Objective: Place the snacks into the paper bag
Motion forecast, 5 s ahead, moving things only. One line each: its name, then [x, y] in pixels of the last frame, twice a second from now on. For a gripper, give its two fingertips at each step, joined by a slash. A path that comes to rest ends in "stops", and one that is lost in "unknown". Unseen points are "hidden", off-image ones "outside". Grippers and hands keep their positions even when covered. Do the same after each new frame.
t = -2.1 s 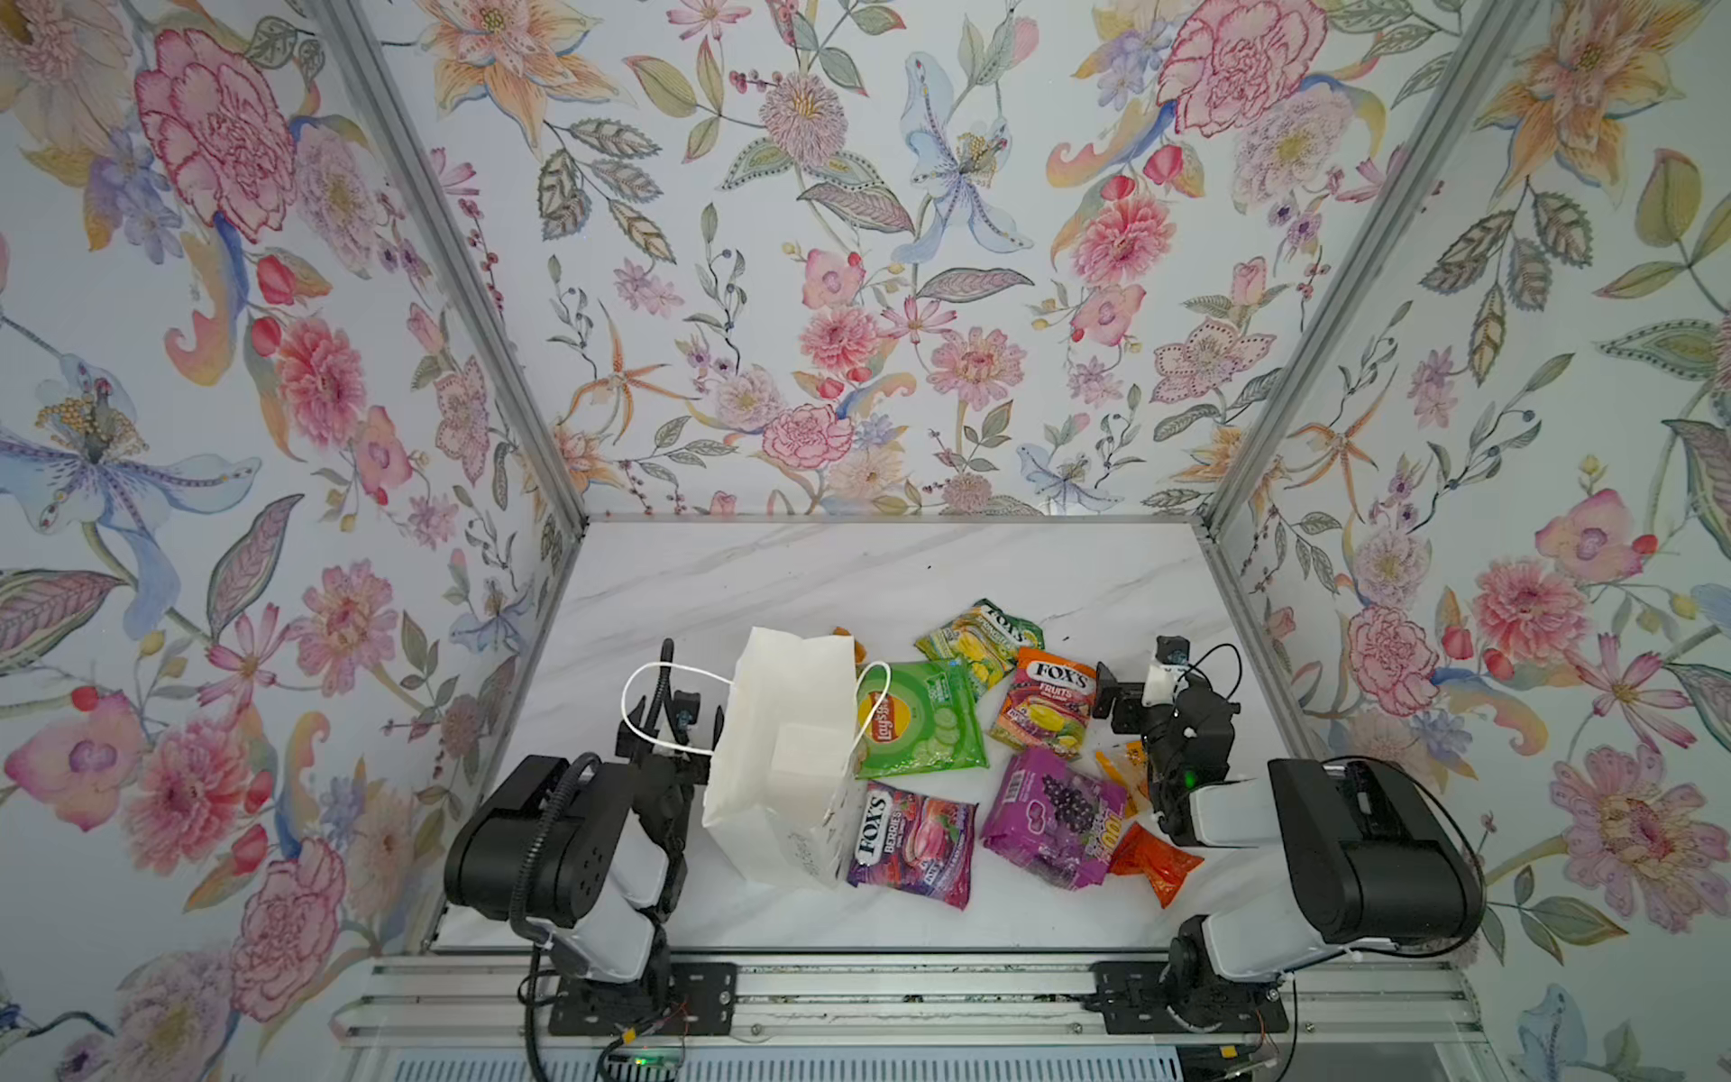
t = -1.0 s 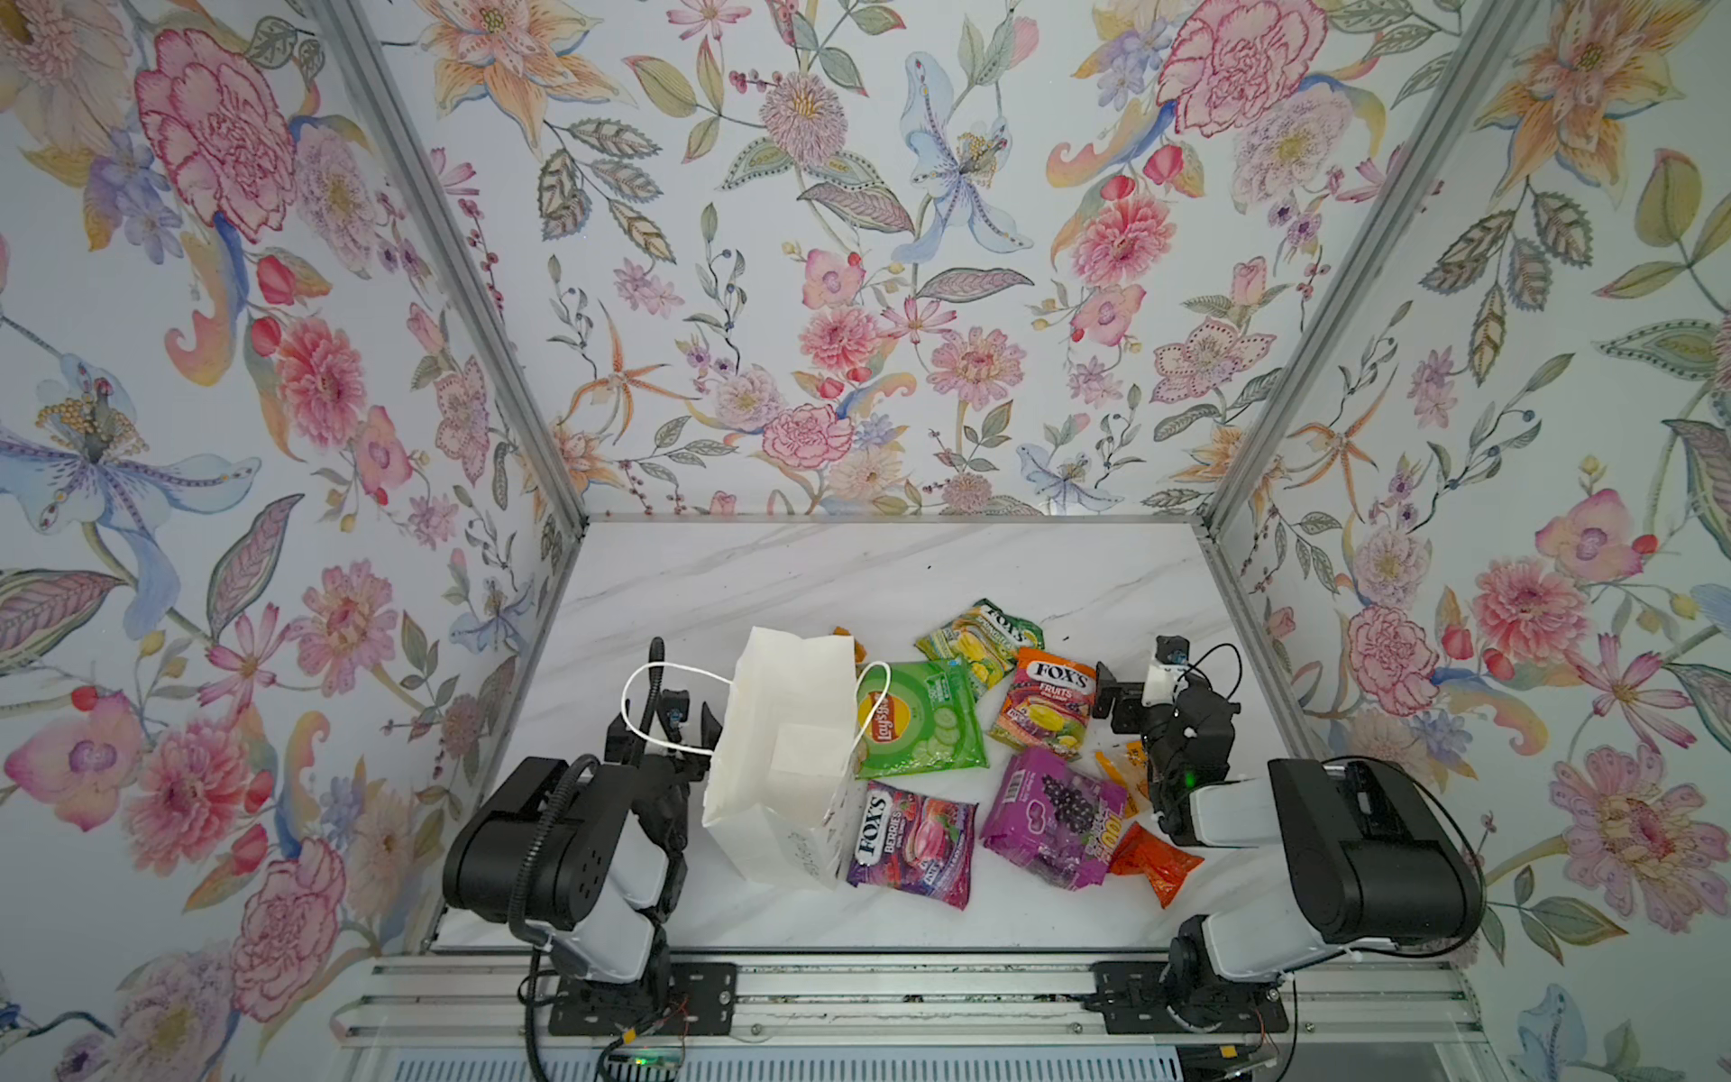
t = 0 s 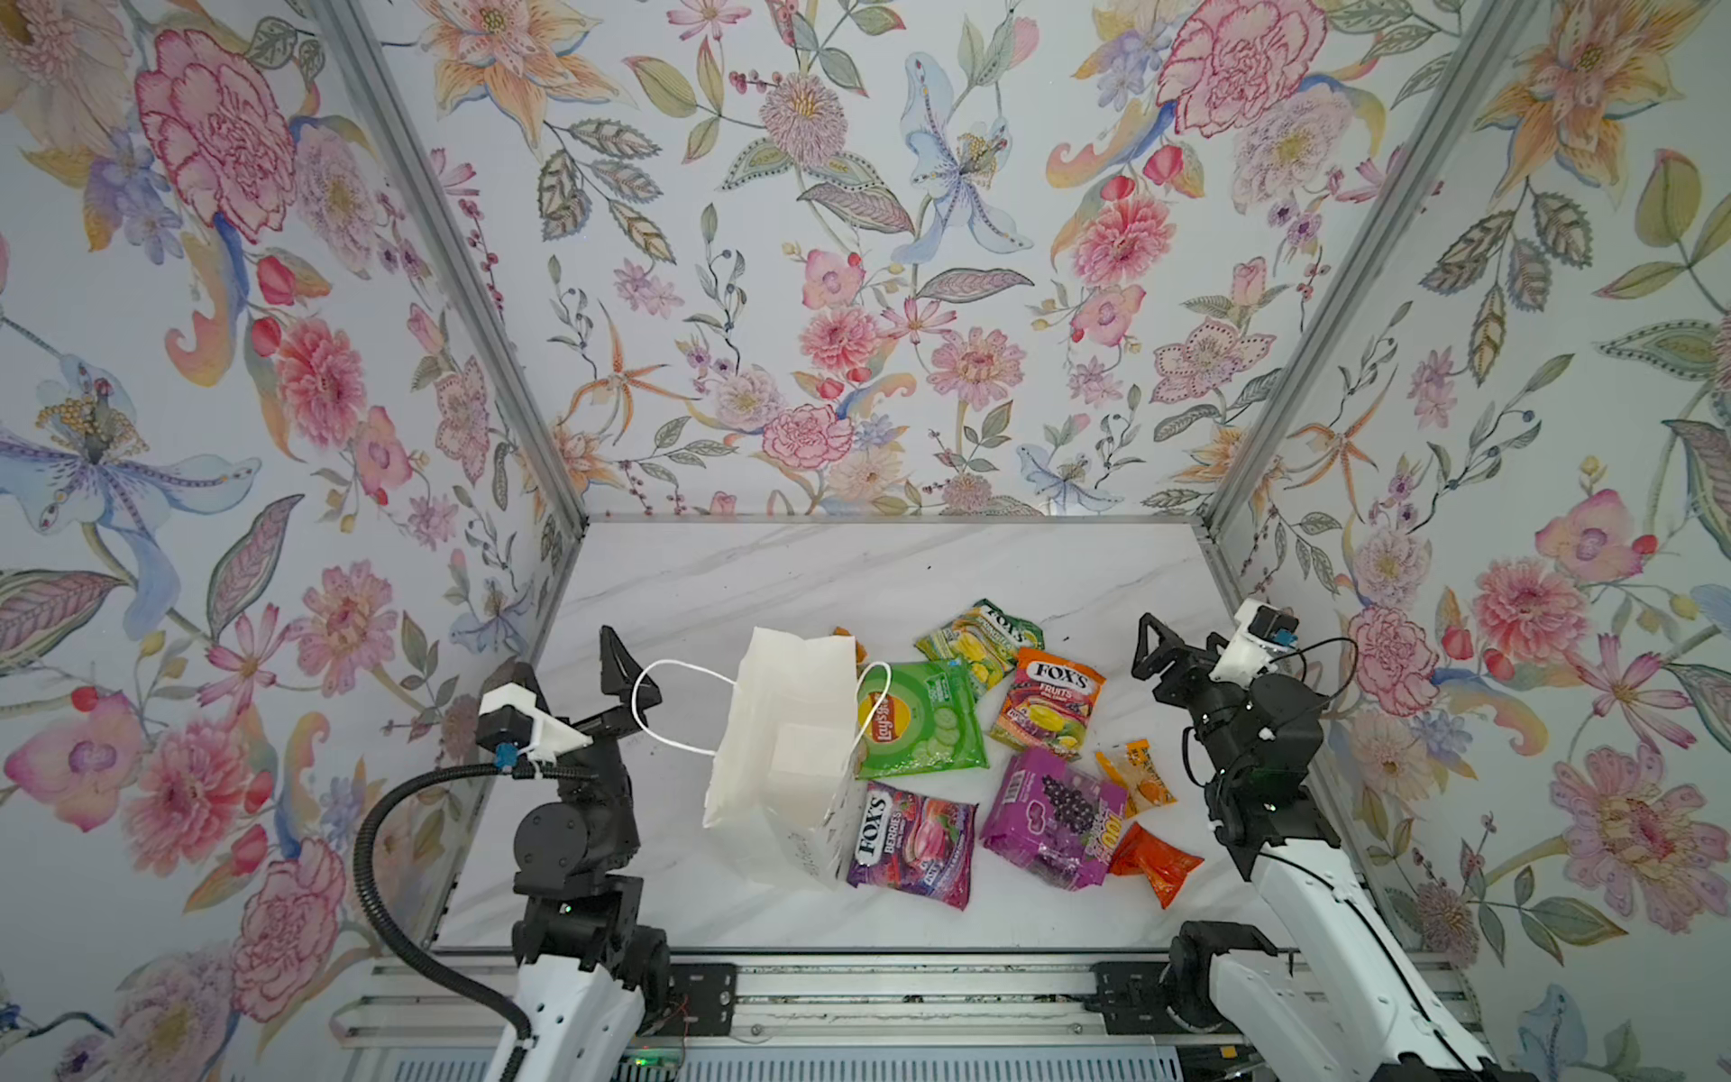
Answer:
white paper bag: [782, 755] [782, 755] [782, 755] [782, 755] [785, 743] [791, 722] [797, 702] [778, 655] [753, 601] [742, 570] [750, 575]
robot's left gripper: [541, 659]/[610, 628] [579, 551]/[658, 532] [583, 580]/[671, 565] [612, 719]/[699, 709] [663, 769]/[736, 763] [726, 766]/[754, 767] [741, 721]/[741, 721] [719, 603]/[720, 603] [687, 564]/[687, 564] [686, 573]/[687, 572] [703, 592]/[704, 592]
robot's right gripper: [1145, 618]/[1206, 636] [1126, 619]/[1188, 632] [1084, 659]/[1155, 664] [1085, 670]/[1159, 675] [1087, 671]/[1161, 676] [1089, 670]/[1164, 675] [1090, 669]/[1165, 675] [1057, 679]/[1129, 679] [994, 695]/[1062, 687] [956, 694]/[1009, 692] [947, 705]/[984, 705]

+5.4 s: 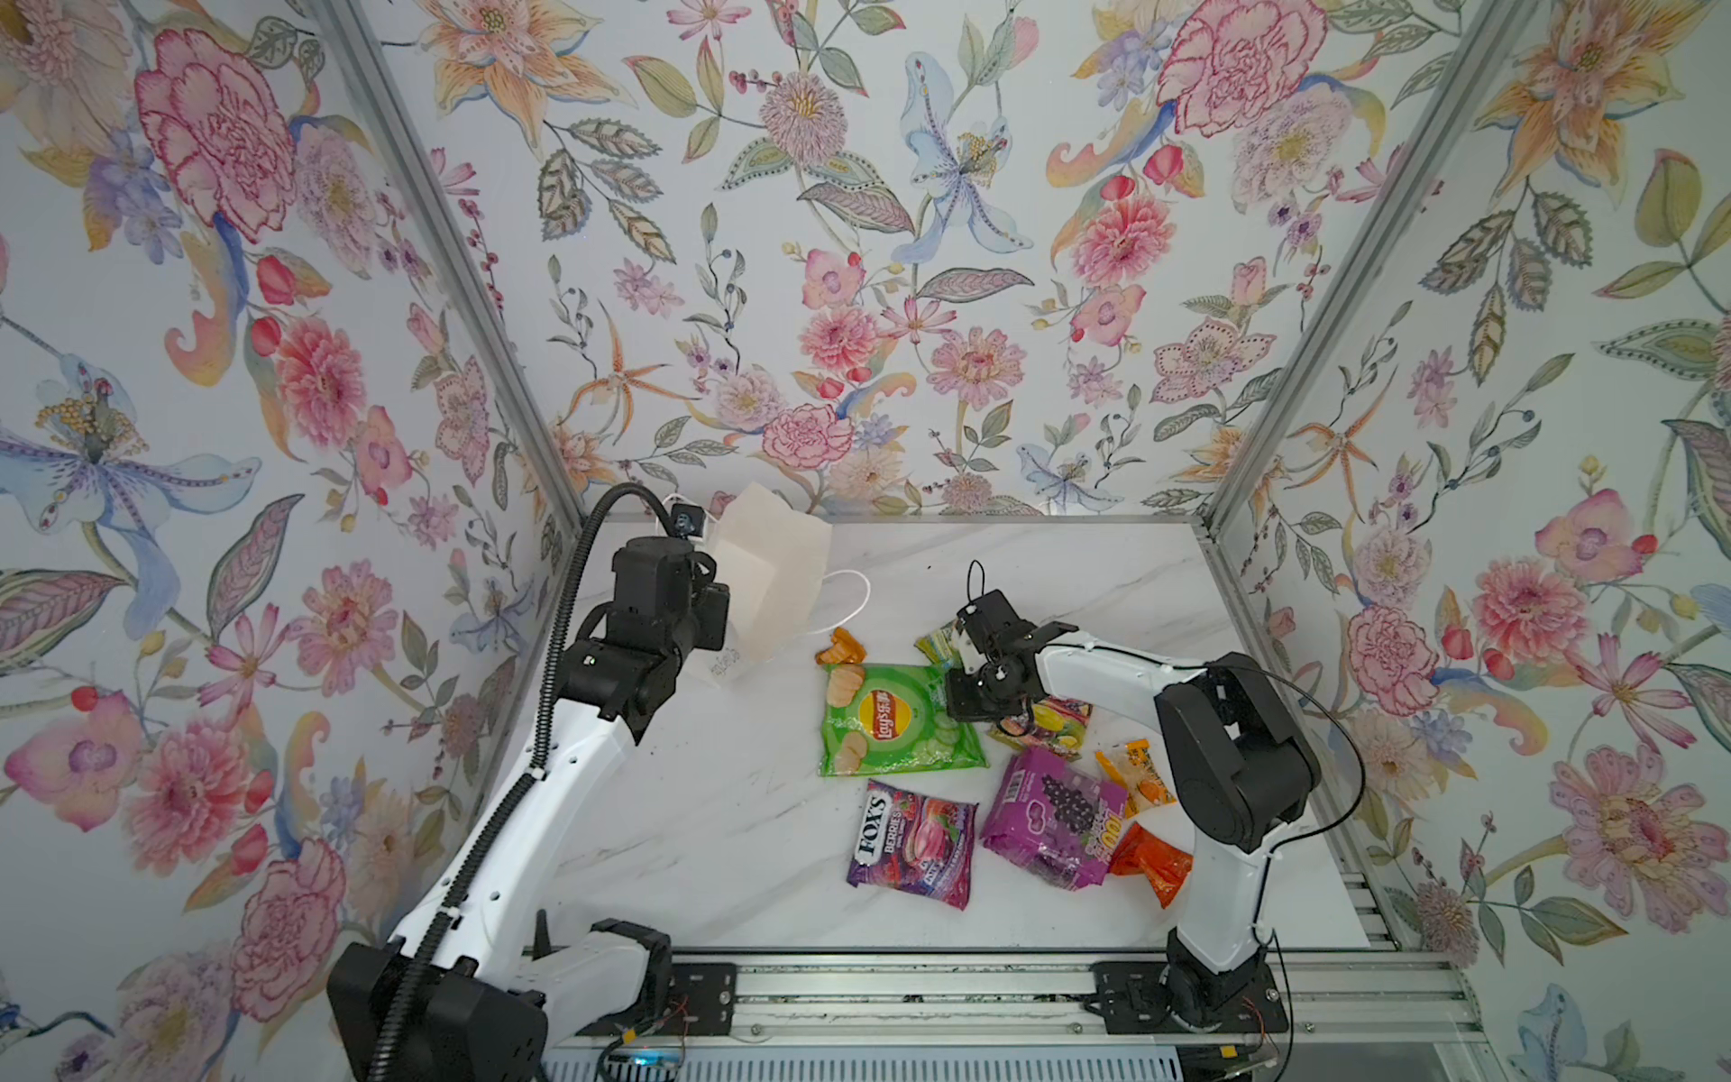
white paper bag: [757, 579] [740, 579] [738, 582] [747, 586] [759, 589] [779, 584] [799, 580] [806, 576] [809, 573] [801, 586] [788, 582]
green Lay's chips bag: [903, 717] [929, 663] [920, 605] [888, 544] [860, 503] [847, 542] [833, 582] [827, 591] [822, 592] [813, 614] [809, 617]
robot's left gripper: [698, 586]/[698, 586] [688, 586]/[689, 586] [674, 572]/[674, 572] [699, 571]/[699, 571] [707, 565]/[707, 565] [719, 566]/[719, 566] [746, 578]/[746, 578] [759, 573]/[759, 573] [762, 574]/[762, 574] [747, 571]/[747, 571] [719, 543]/[719, 543]
robot's right gripper: [948, 712]/[960, 712] [955, 667]/[956, 667] [966, 593]/[967, 594] [975, 486]/[976, 486] [890, 517]/[891, 517] [862, 573]/[863, 573] [842, 581]/[843, 582] [821, 580]/[822, 581] [814, 573]/[825, 579] [811, 536]/[840, 547] [888, 553]/[928, 541]

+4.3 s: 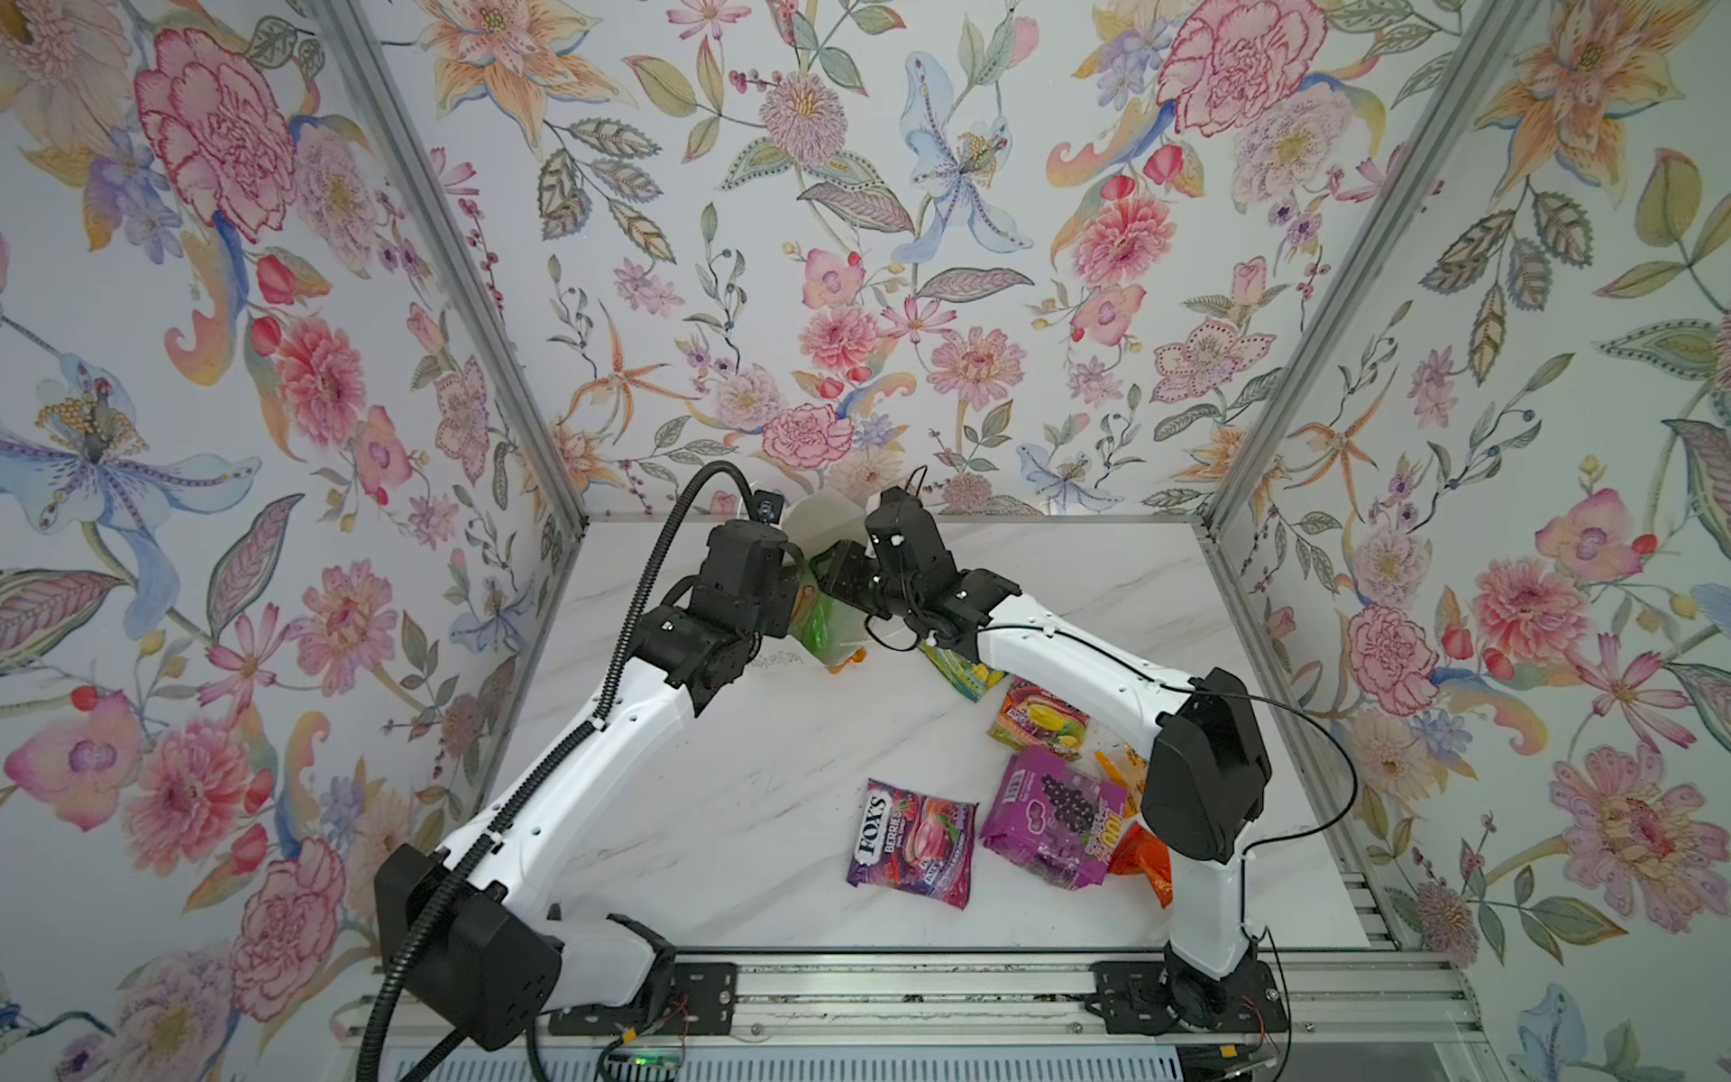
white paper bag: [809, 579] [790, 598] [784, 557] [779, 568] [774, 579] [769, 576] [769, 576] [785, 596] [790, 631] stops
green Lay's chips bag: [819, 603] [803, 630] [817, 598] [814, 596] [811, 595] [805, 591] [803, 586] [811, 588] [798, 615] [786, 621] [778, 625]
robot's left gripper: [758, 574]/[758, 574] [728, 564]/[729, 564] [719, 542]/[719, 542] [714, 555]/[714, 555] [715, 558]/[715, 558] [716, 557]/[716, 556] [718, 565]/[718, 565] [726, 590]/[734, 588] [686, 570]/[722, 562] [700, 569]/[734, 561] [704, 570]/[739, 561]
robot's right gripper: [811, 562]/[833, 572] [839, 515]/[873, 515] [925, 607]/[965, 599] [860, 651]/[903, 639] [813, 630]/[858, 634] [809, 587]/[847, 594] [822, 573]/[824, 573] [851, 573]/[853, 573] [824, 574]/[825, 574] [810, 587]/[812, 587] [807, 591]/[808, 591]

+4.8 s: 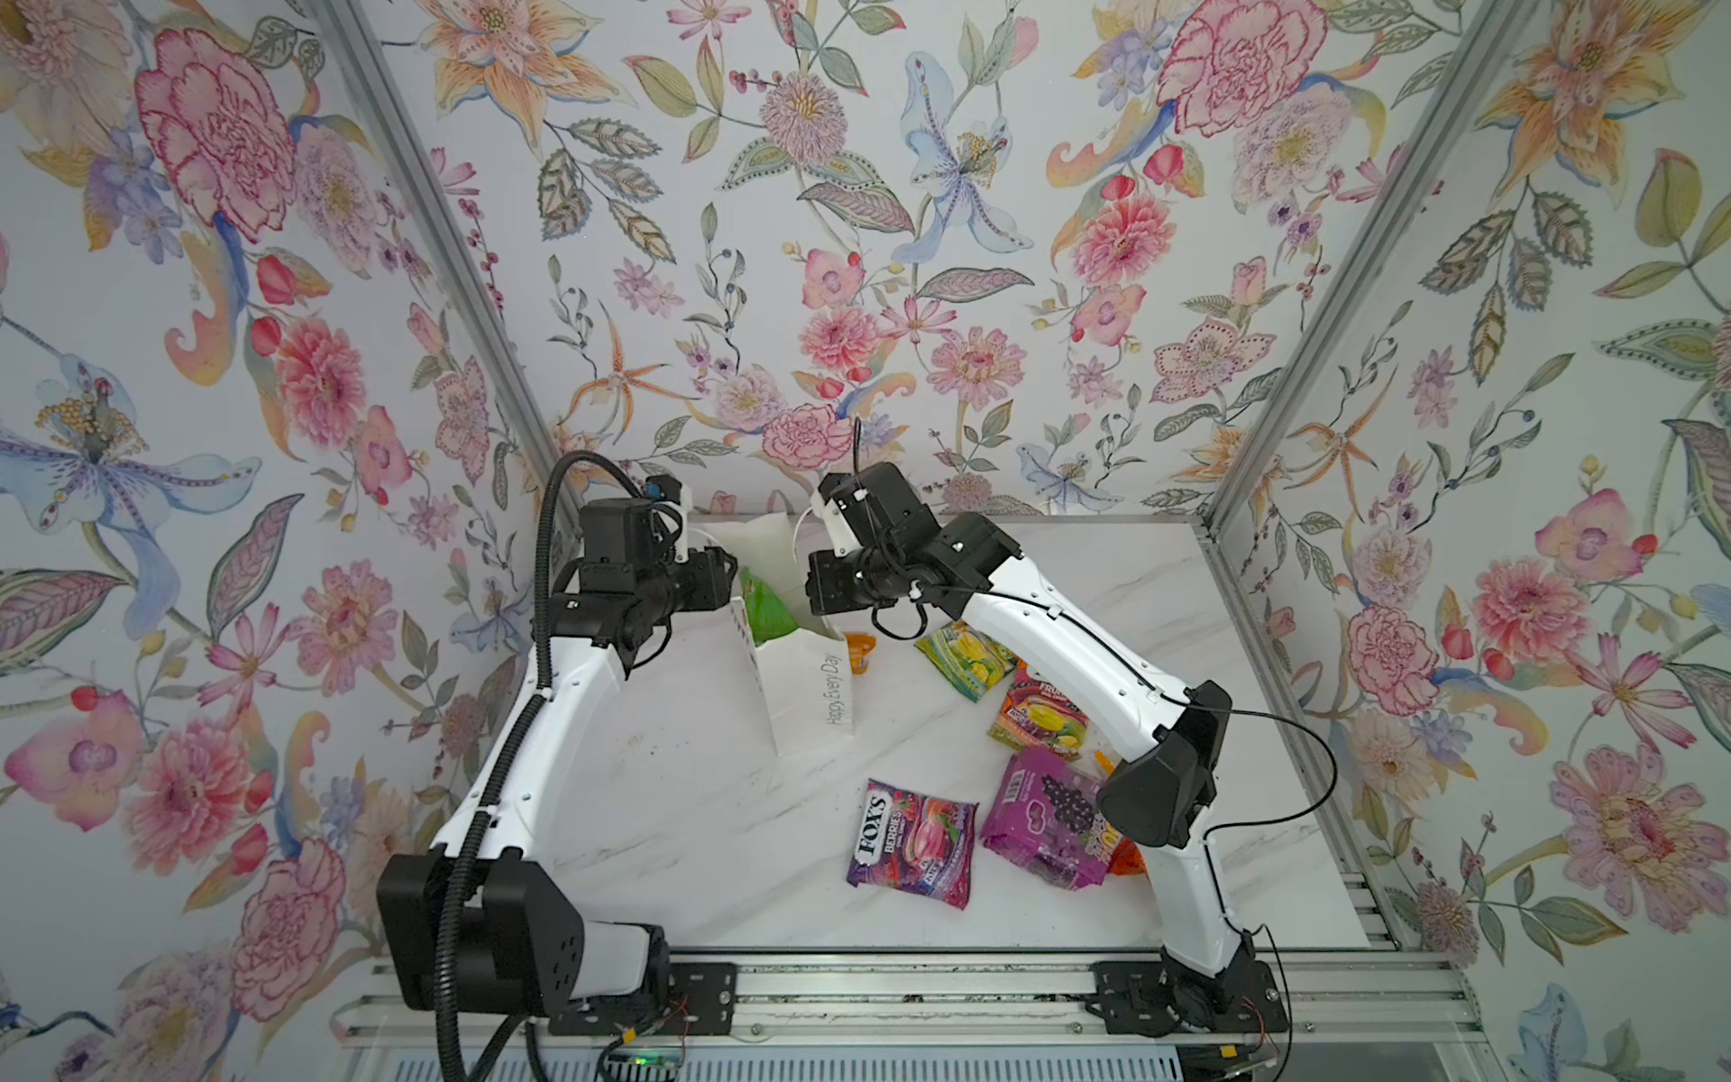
purple grape candy bag: [1052, 817] [1052, 817] [1052, 817] [1052, 817] [1053, 817] [1056, 817] [1057, 817] [1061, 819] [1070, 826] [1079, 832] [1085, 835]
robot's right gripper: [807, 590]/[808, 590] [802, 596]/[803, 596] [796, 601]/[798, 601] [815, 588]/[816, 587] [820, 581]/[837, 578] [828, 572]/[890, 557] [964, 656]/[1026, 648] [971, 760]/[1033, 763] [977, 812]/[1030, 814] [1004, 817]/[1056, 818] [1026, 823]/[1042, 822]

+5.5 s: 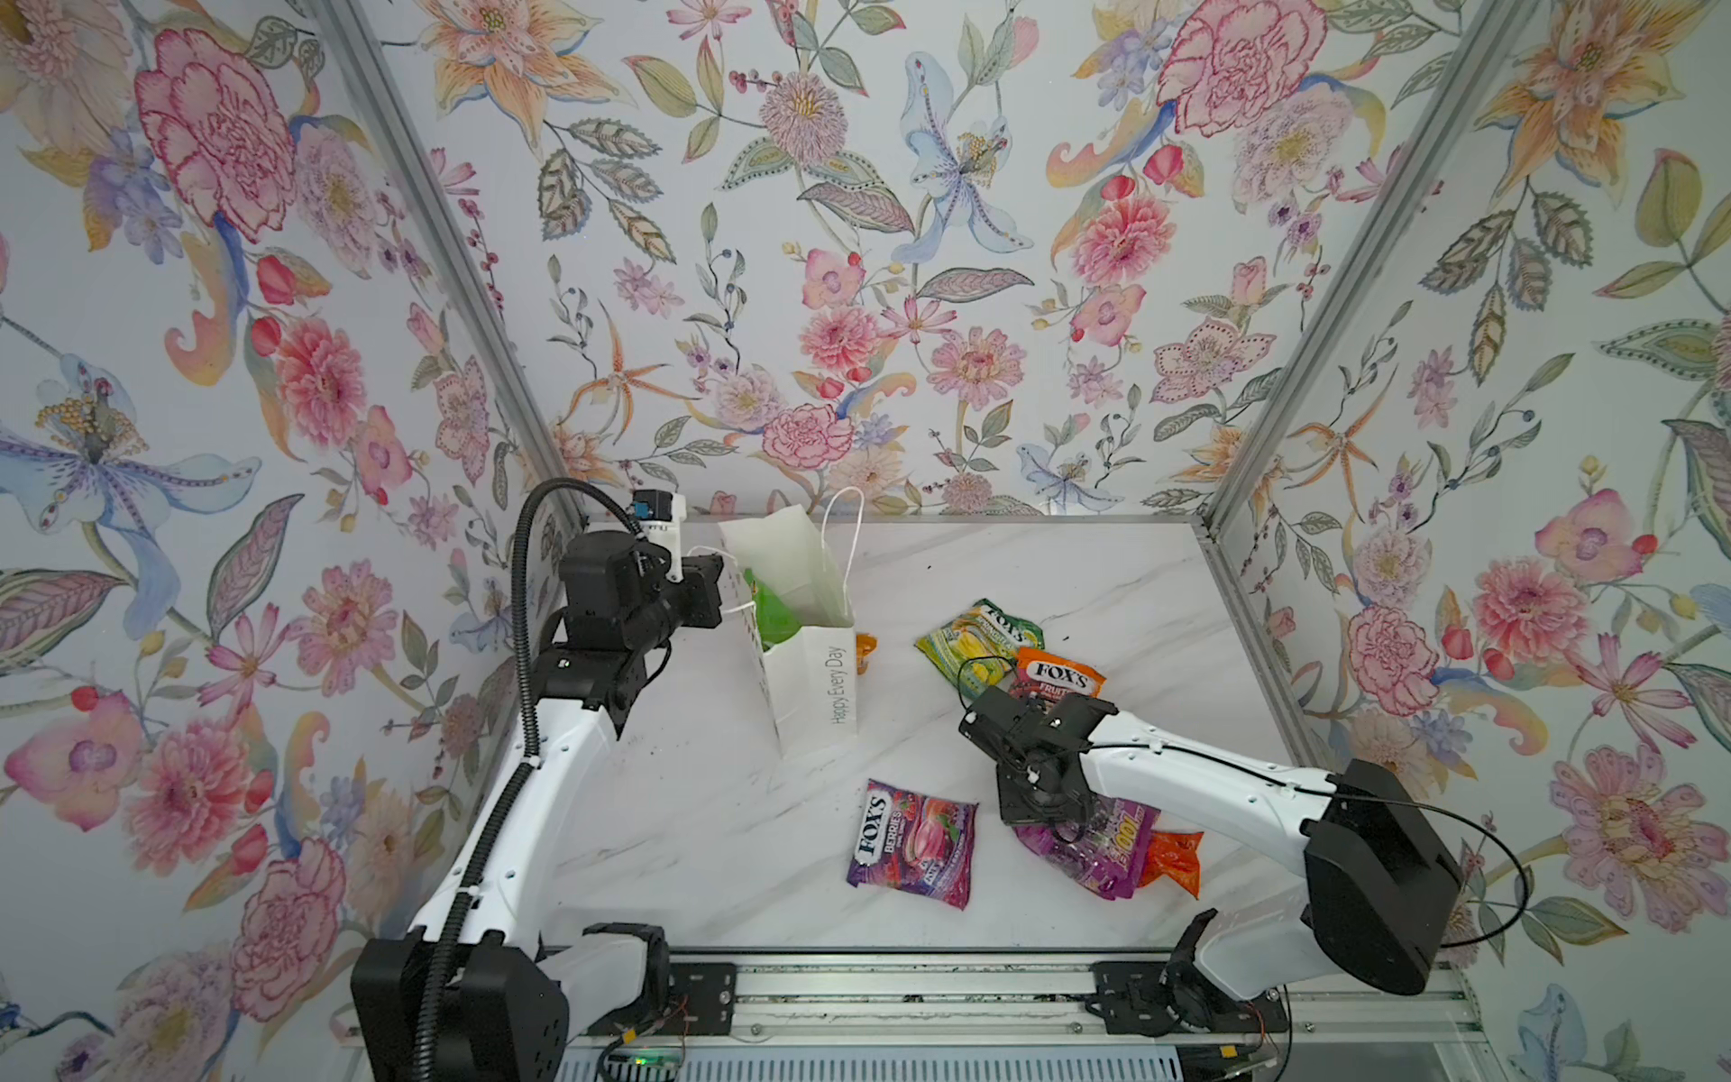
purple grape candy bag: [1087, 833] [1036, 752] [975, 627] [902, 510] [807, 491] [774, 542] [765, 584] [766, 598] [768, 605] [762, 615] [773, 651]
robot's right gripper: [1037, 808]/[1038, 808] [1034, 725]/[1035, 725] [988, 604]/[989, 604] [918, 500]/[920, 500] [815, 468]/[816, 468] [783, 518]/[784, 518] [779, 588]/[779, 588] [780, 585]/[781, 585] [773, 590]/[774, 590] [770, 599]/[771, 598] [758, 594]/[769, 585]

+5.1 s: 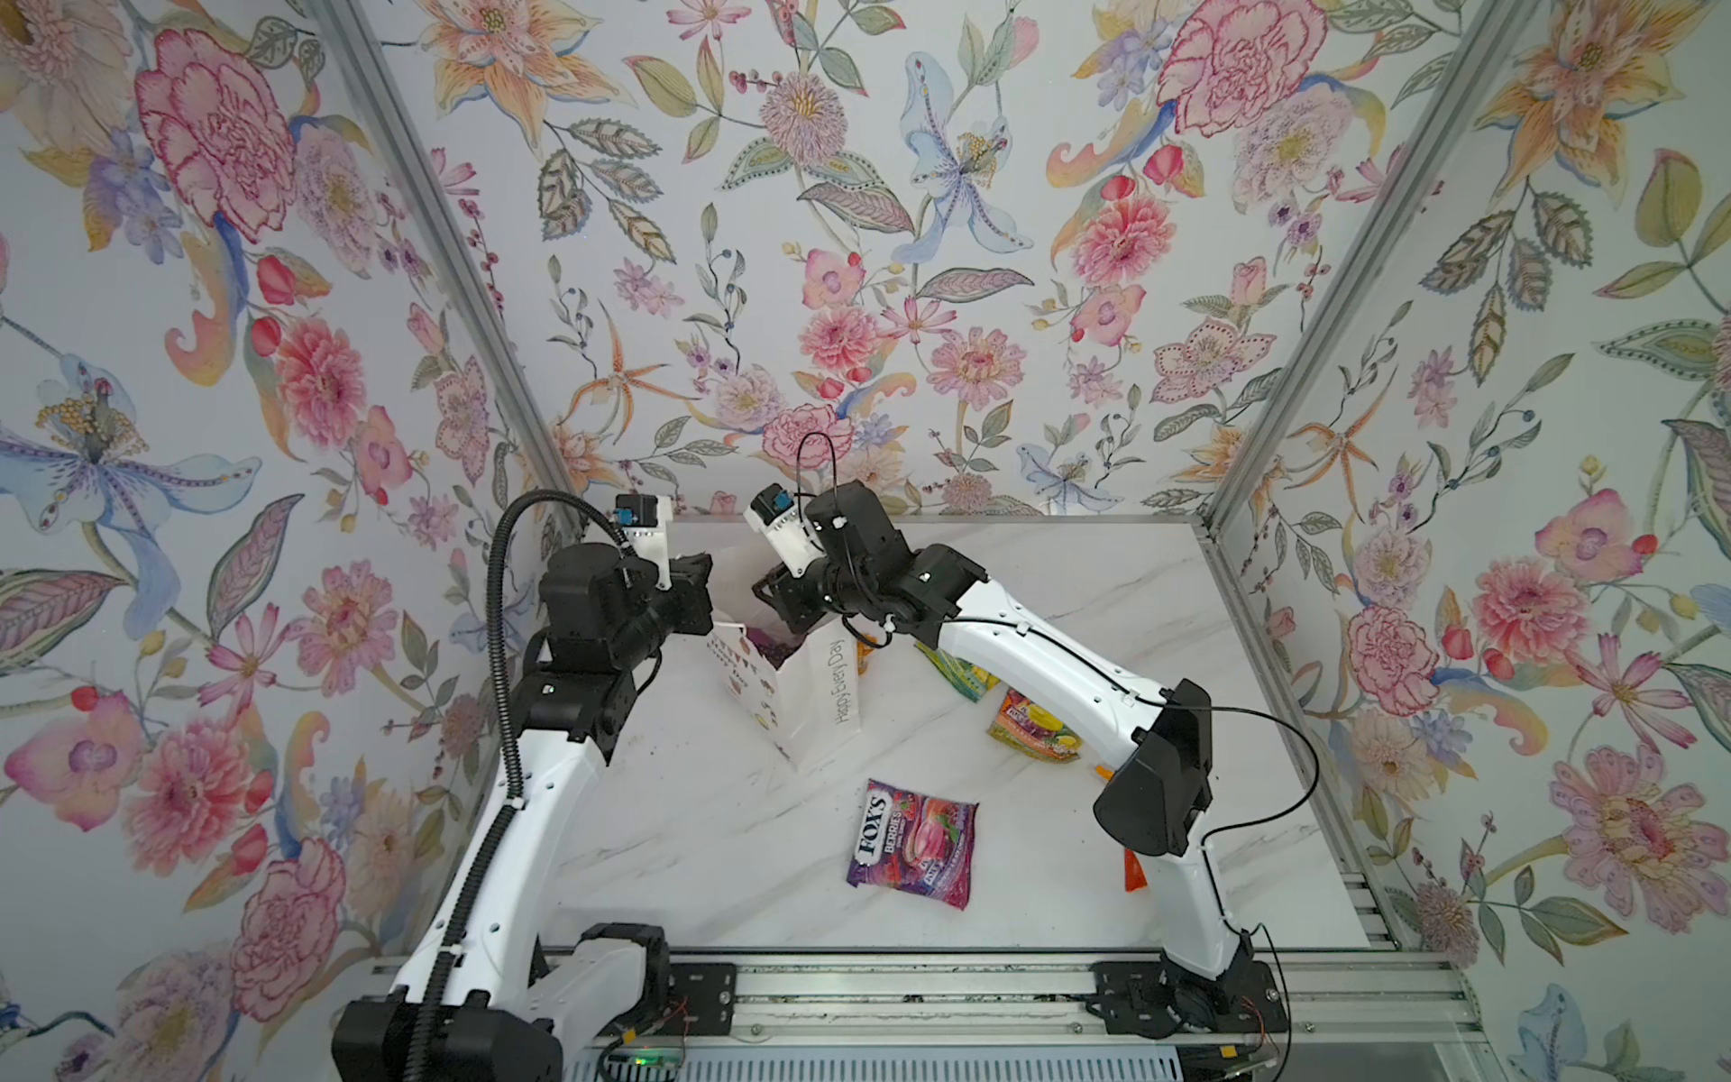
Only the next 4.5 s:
robot's left gripper: [713, 561]/[713, 561] [711, 561]/[711, 561] [709, 561]/[709, 561] [706, 562]/[706, 562] [672, 575]/[699, 569] [615, 532]/[688, 512] [728, 603]/[803, 595] [660, 614]/[735, 587] [684, 610]/[752, 584] [712, 622]/[761, 604]
robot's right gripper: [754, 591]/[767, 581] [755, 576]/[781, 559] [802, 541]/[849, 518] [826, 563]/[862, 551] [843, 561]/[845, 561] [877, 579]/[878, 579] stops

